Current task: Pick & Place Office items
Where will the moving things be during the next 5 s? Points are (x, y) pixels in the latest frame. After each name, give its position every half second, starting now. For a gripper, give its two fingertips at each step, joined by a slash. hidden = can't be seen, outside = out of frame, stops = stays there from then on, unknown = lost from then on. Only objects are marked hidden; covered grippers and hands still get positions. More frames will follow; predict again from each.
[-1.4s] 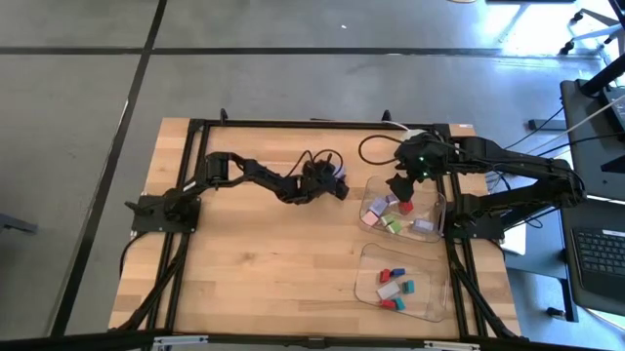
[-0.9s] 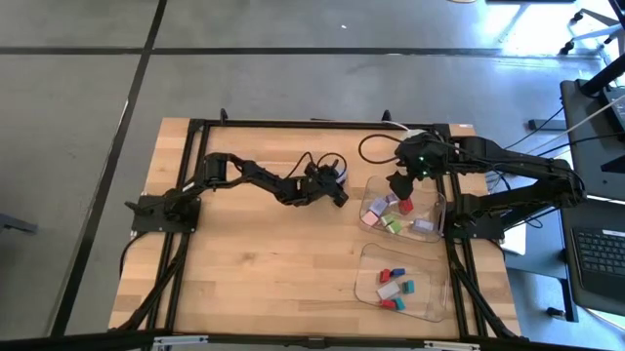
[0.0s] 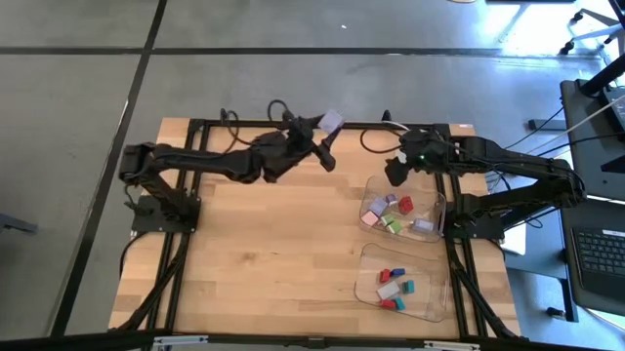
lavender block: (331, 122) (333, 123) (335, 127) (334, 133) (334, 138) (337, 143) (342, 146) (368, 167) (393, 193) (393, 200) (393, 206)
robot's left gripper: (330, 117)/(341, 128) (334, 116)/(344, 131) (327, 114)/(337, 128) (333, 125)/(341, 141) (337, 133)/(343, 149) (337, 133)/(344, 149) (338, 134)/(345, 152) (337, 140)/(346, 159) (335, 141)/(346, 155) (337, 143)/(347, 158) (338, 145)/(348, 160)
robot's right gripper: (387, 162)/(400, 151) (376, 151)/(389, 142) (366, 144)/(378, 136) (348, 151)/(356, 144) (337, 148)/(342, 140) (336, 143)/(339, 138) (337, 147)/(339, 144) (364, 166)/(367, 162) (393, 201)/(397, 195) (393, 211)/(397, 205) (386, 209)/(393, 198)

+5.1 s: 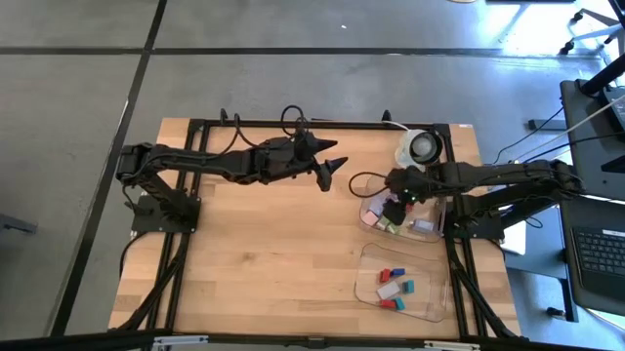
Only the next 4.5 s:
robot's left gripper: (338, 144)/(348, 159) (292, 130)/(301, 148) (234, 127)/(239, 146) (245, 141)/(248, 160) (236, 148)/(237, 164) (243, 153)/(244, 167) (242, 158)/(243, 170) stops
robot's right gripper: (383, 207)/(391, 194) (391, 172)/(402, 160) (391, 179)/(398, 164) (400, 179)/(408, 165) (404, 183)/(410, 171) (417, 182)/(419, 171) (410, 189)/(410, 178) (399, 193)/(397, 181) (394, 190)/(394, 179) (395, 181)/(397, 171)

